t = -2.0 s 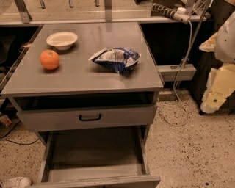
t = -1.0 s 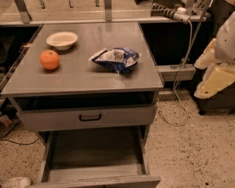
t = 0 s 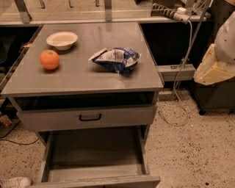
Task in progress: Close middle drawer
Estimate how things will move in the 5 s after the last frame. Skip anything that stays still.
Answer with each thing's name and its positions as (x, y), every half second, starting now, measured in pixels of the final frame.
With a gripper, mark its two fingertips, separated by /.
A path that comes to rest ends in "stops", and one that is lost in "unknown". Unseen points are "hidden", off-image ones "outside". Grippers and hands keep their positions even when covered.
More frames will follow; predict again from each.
robot gripper: (195, 76)/(196, 80) (200, 91)/(202, 95) (206, 105)/(208, 109) (206, 124)/(209, 128) (196, 155)/(198, 159) (189, 176)/(191, 181) (189, 180)/(191, 185) (181, 186)/(183, 187) outside outside outside

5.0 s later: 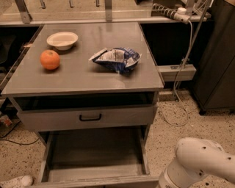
grey drawer with black handle: (95, 160) (95, 160) (95, 160) (95, 160) (95, 159) (95, 158) (94, 158) (94, 156) (94, 155) (94, 153) (94, 152)
robot gripper: outside outside outside outside outside outside (135, 182)/(137, 185) (135, 182)/(137, 185) (135, 182)/(137, 185) (132, 185)/(134, 187) (129, 187)/(131, 187)

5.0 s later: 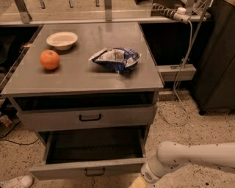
grey drawer with black handle: (94, 152) (94, 149) (94, 148) (94, 148) stops
robot gripper: (129, 187)/(131, 187) (129, 187)/(131, 187) (129, 187)/(131, 187) (134, 184)/(135, 186) (135, 182)/(137, 185) (132, 179)/(135, 182) (129, 171)/(131, 174) (126, 166)/(128, 169) (126, 164)/(128, 168) (126, 163)/(128, 167) (121, 168)/(123, 171)

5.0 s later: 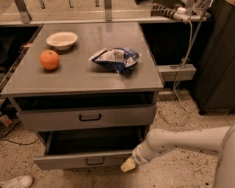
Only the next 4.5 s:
grey drawer with black handle: (94, 146) (94, 142) (94, 138) (94, 138) stops
robot gripper: (121, 168)/(123, 171) (120, 170)/(122, 173) (118, 171)/(120, 174) (122, 167)/(124, 170) (126, 163)/(128, 166) (123, 154)/(125, 158) (120, 146)/(122, 149) (120, 145)/(123, 148) (120, 145)/(123, 148) (117, 148)/(119, 151)

